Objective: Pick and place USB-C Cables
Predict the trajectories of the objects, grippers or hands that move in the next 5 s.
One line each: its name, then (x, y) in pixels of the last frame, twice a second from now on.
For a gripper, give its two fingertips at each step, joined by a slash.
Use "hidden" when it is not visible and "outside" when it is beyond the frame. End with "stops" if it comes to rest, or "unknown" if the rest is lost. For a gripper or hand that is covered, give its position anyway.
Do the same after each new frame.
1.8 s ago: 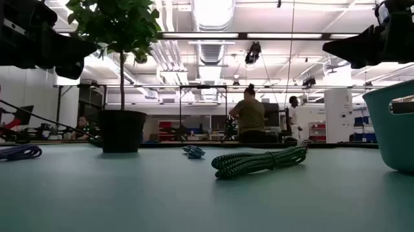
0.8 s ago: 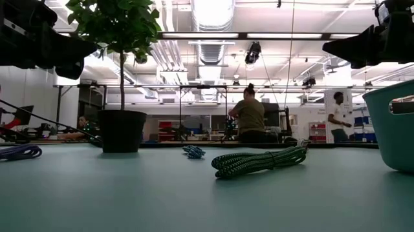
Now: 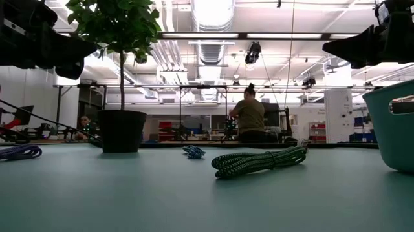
robot's left gripper: (96, 40)/(96, 40) (96, 40)/(96, 40) (96, 40)/(96, 40) (96, 39)/(96, 39) outside outside outside outside outside outside outside
robot's right gripper: (323, 54)/(323, 54) (323, 54)/(323, 54) (323, 54)/(323, 54) (323, 53)/(323, 54) (323, 49)/(323, 51) (324, 36)/(323, 39) (317, 34)/(316, 37) (307, 31)/(307, 33) (289, 21)/(289, 23) (252, 21)/(253, 24) (222, 39)/(224, 41)

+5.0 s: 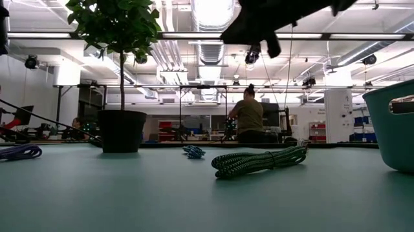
blue braided cable bundle: (193, 152) (193, 152) (193, 152) (193, 152) (193, 152) (193, 152) (195, 151) (198, 149) (201, 148) (230, 114) (267, 73)
robot's right gripper: (222, 39)/(224, 41) (198, 67)/(200, 68) (186, 94)/(189, 95) (192, 125)/(195, 126) (187, 138)/(198, 139) (188, 139)/(200, 139) (190, 151)/(202, 151) (193, 151)/(198, 151) (195, 148)/(196, 148) (197, 124)/(198, 125) (226, 81)/(226, 81)

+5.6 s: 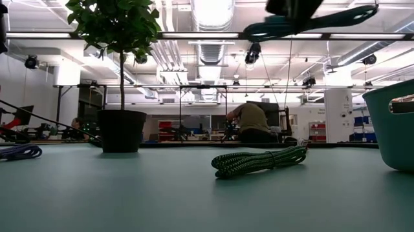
blue braided cable bundle: (310, 23) (359, 10) (399, 8) (409, 47) hidden hidden hidden hidden hidden hidden hidden
robot's right gripper: (300, 30)/(300, 30) (377, 9)/(376, 10) outside outside outside outside outside outside outside outside outside

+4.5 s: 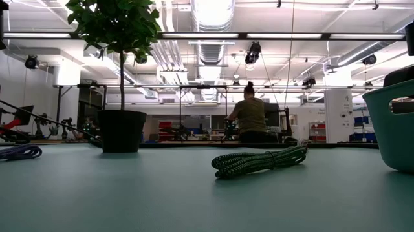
robot's right gripper: outside outside outside (326, 42)/(325, 45) (284, 60)/(284, 61) (270, 78)/(271, 78) (288, 93)/(289, 93) (290, 93)/(293, 93) (295, 97)/(310, 98) (291, 118)/(308, 117) (297, 141)/(314, 138)

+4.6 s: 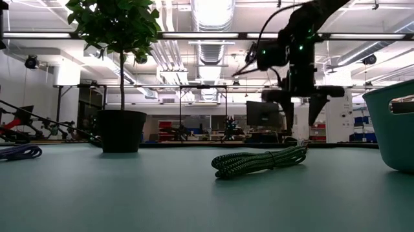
white coiled cable: (300, 144) (300, 144) (300, 144) (300, 141) (300, 138) (296, 119) (294, 89) (326, 66) (366, 44) (406, 22) hidden
robot's right gripper: (291, 124)/(308, 123) (297, 144)/(313, 141) (297, 148)/(308, 146) (302, 148)/(303, 147) (300, 142)/(302, 142) (293, 121)/(294, 121) (288, 92)/(289, 93) (310, 68)/(311, 69) (379, 36)/(377, 38) outside outside

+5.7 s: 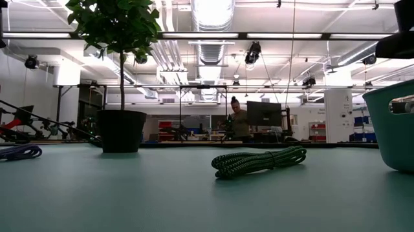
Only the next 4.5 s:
robot's right gripper: outside outside outside outside outside outside outside outside (357, 25)/(355, 26) outside

